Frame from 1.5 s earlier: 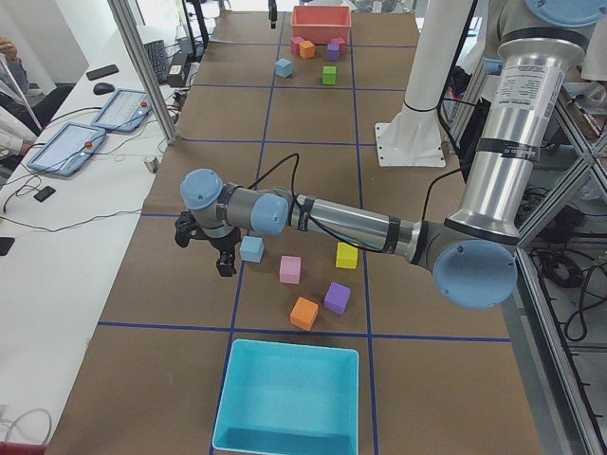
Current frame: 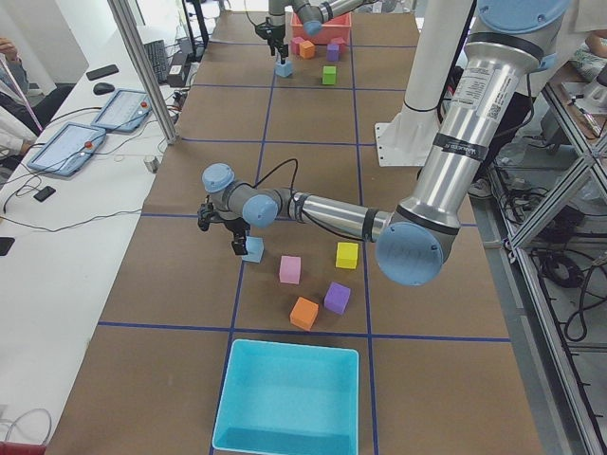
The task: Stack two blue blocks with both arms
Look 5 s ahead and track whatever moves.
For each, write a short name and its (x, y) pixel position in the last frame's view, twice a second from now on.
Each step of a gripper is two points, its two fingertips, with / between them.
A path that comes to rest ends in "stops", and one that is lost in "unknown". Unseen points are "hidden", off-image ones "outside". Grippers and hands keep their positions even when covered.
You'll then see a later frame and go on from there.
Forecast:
light blue block: (251, 249) (251, 249) (251, 249) (251, 249) (253, 247) (254, 245) (251, 239) (244, 220) (242, 191) (249, 169) (257, 147)
light blue block: (284, 67) (284, 67) (284, 67) (284, 67) (284, 68) (284, 69) (282, 67) (278, 70) (280, 84) (286, 104) (291, 124)
robot's left gripper: (245, 253)/(247, 230) (247, 253)/(250, 230) (248, 253)/(251, 231) (248, 253)/(251, 231) (249, 251)/(252, 231) (250, 250)/(252, 234) (249, 246)/(251, 234) (241, 227)/(242, 216) (236, 194)/(235, 184) (248, 165)/(245, 156) (257, 149)/(254, 140)
robot's right gripper: (283, 63)/(273, 55) (285, 66)/(275, 58) (287, 67)/(276, 60) (289, 68)/(279, 61) (289, 70)/(280, 64) (288, 71)/(281, 66) (287, 71)/(280, 66) (280, 66)/(275, 61) (281, 88)/(279, 82) (284, 113)/(285, 105) (293, 128)/(294, 120)

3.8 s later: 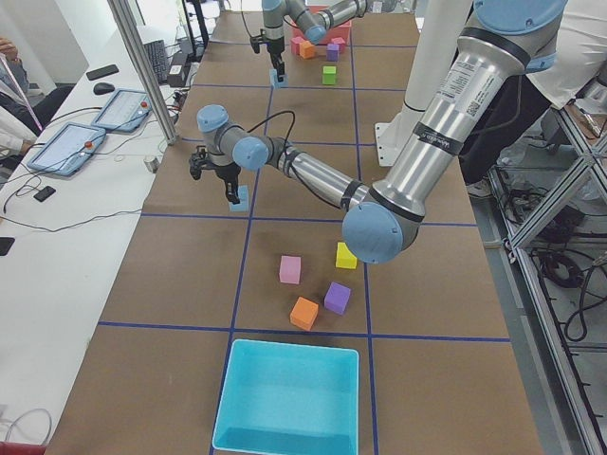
light blue block: (239, 198) (247, 176) (254, 154) (259, 142) (262, 138) (263, 136) (271, 131) (278, 129) (284, 128) (290, 127) (292, 127)
light blue block: (278, 78) (284, 97) (289, 117) (293, 129) (294, 134) stops
robot's left gripper: (236, 204)/(237, 193) (242, 175)/(240, 165) (255, 152)/(252, 143) (258, 145)/(255, 136) (261, 142)/(258, 133) (262, 139)/(259, 131) (269, 136)/(267, 127) (280, 132)/(279, 124) (285, 129)/(284, 121) (289, 130)/(288, 122) (293, 133)/(292, 123)
robot's right gripper: (280, 80)/(277, 74) (281, 106)/(281, 98) (291, 123)/(292, 115) (293, 136)/(295, 128) (293, 138)/(295, 130) (291, 136)/(294, 124) (287, 109)/(288, 99) (282, 98)/(282, 88) stops

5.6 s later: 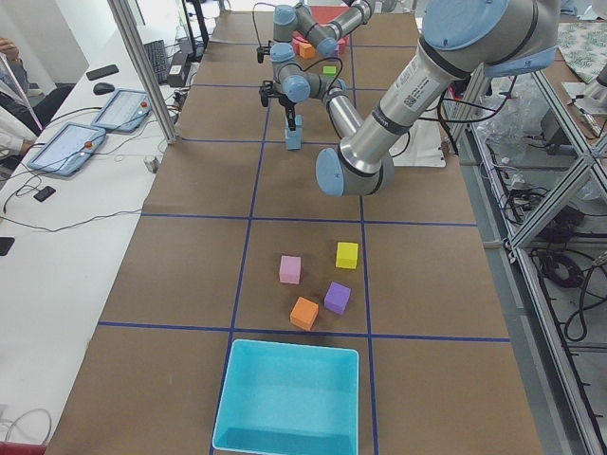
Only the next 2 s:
robot's left gripper: (292, 130)/(291, 120) (292, 131)/(291, 118) (287, 128)/(285, 111) (257, 145)/(260, 126) (221, 236)/(232, 210)
robot's right gripper: (280, 96)/(280, 86) (280, 97)/(280, 86) (275, 88)/(275, 79) (258, 44)/(260, 35) (268, 8)/outside

